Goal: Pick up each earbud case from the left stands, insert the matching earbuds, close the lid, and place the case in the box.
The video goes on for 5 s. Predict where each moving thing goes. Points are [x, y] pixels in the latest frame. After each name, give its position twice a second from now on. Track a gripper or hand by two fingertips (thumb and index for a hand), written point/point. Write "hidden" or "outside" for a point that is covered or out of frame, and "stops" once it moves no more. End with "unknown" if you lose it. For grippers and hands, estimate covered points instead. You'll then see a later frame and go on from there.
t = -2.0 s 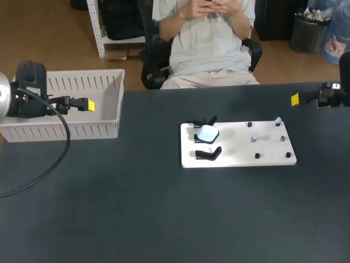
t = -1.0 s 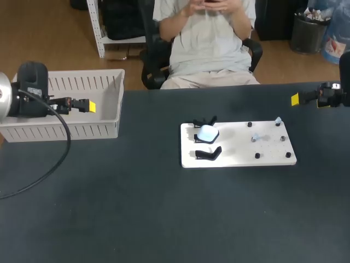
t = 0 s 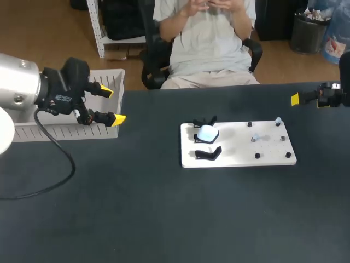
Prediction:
robot's left gripper: [112, 94]/[123, 118] [141, 104]/[143, 129] [161, 111]/[162, 133] [176, 118]/[176, 136] [188, 122]/[189, 136] [196, 126]/[195, 136] [200, 128]/[200, 138] [204, 130]/[204, 138] [205, 131]/[206, 139] stops

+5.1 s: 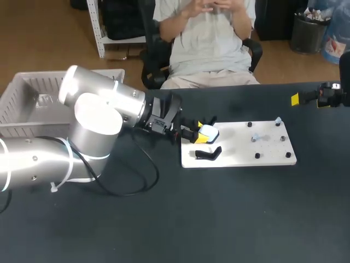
light blue earbud case: [208, 133] [203, 122] [196, 114] [194, 113] [194, 113] [202, 116] [205, 118] [206, 120] stops
robot's left gripper: [207, 132]/[207, 138] [203, 118]/[202, 124] [199, 111]/[199, 118] [195, 112]/[195, 119] [195, 112]/[195, 119] [202, 114]/[203, 121] [207, 117]/[207, 124] [207, 119]/[208, 126] stops
robot's right gripper: [294, 102]/[318, 104] [294, 102]/[318, 104] [294, 102]/[318, 104] [294, 102]/[318, 104] [294, 102]/[318, 104] [284, 108]/[307, 108] [259, 121]/[282, 116] [235, 126]/[258, 120] [221, 129]/[243, 122] [212, 128]/[235, 122] [210, 127]/[232, 122]

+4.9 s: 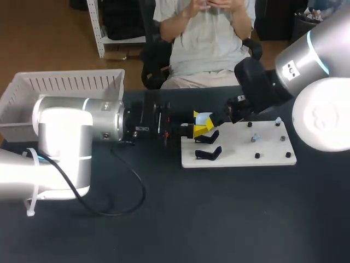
hand on the right: [217, 0]/[209, 1] [219, 0]/[212, 1] stops
robot's right gripper: [210, 127]/[233, 121] [211, 126]/[234, 121] [214, 111]/[237, 106] [250, 109]/[275, 99] [270, 123]/[299, 109] [272, 123]/[293, 114] [276, 124]/[290, 119] [273, 121]/[288, 117] [275, 121]/[287, 118] [277, 122]/[286, 119] [276, 123]/[286, 120]

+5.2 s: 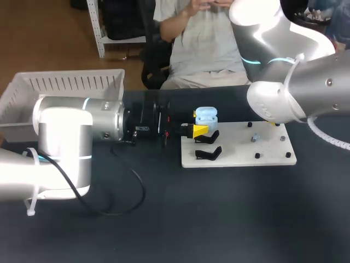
light blue earbud: hidden hidden hidden [275, 109] [262, 104] [245, 108] [227, 111] [218, 110] [215, 109] [215, 112] [214, 112]
robot's right gripper: [277, 124]/[285, 121] [279, 123]/[284, 122] [279, 122]/[284, 120] [277, 108]/[282, 107] [257, 105]/[264, 104] [233, 118]/[240, 116] [229, 116]/[236, 115] [217, 110]/[223, 111] [217, 107]/[223, 108] [215, 112]/[220, 114] [216, 113]/[221, 115]

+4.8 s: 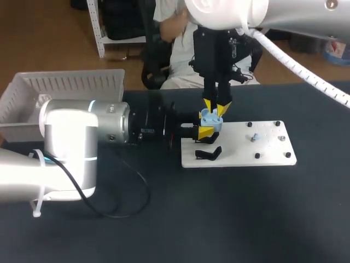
robot's right gripper: [216, 114]/[221, 116] [215, 112]/[220, 114] [213, 113]/[218, 116] [216, 115]/[220, 118] [214, 116]/[219, 118] [215, 115]/[220, 118] [216, 117]/[221, 119] [215, 119]/[220, 121] [210, 113]/[220, 118] [229, 102]/[244, 107] [249, 112]/[266, 116]

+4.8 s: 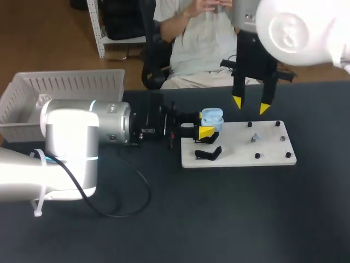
hand on the left: [208, 0]/[219, 2] [208, 0]/[219, 3] [208, 0]/[219, 3] [208, 0]/[219, 3] [208, 0]/[219, 3] [208, 0]/[219, 3] [208, 0]/[219, 3] [201, 0]/[208, 2] [199, 0]/[205, 2] [198, 0]/[204, 2] [202, 0]/[210, 2]
hand on the right: [225, 0]/[219, 1] [224, 0]/[219, 1] [224, 0]/[219, 1] [224, 0]/[219, 1] [224, 0]/[219, 1] [224, 0]/[219, 1] [224, 0]/[219, 1] [218, 0]/[211, 2] [216, 0]/[208, 2] [215, 0]/[205, 4] [219, 0]/[211, 2]
robot's right gripper: [245, 107]/[261, 111] [255, 119]/[272, 122] [254, 121]/[289, 128] [257, 120]/[293, 127] [257, 117]/[292, 122] [254, 126]/[289, 127] [255, 132]/[276, 133] [255, 135]/[269, 136] [254, 136]/[267, 136] [255, 138]/[265, 138] [255, 139]/[263, 139]

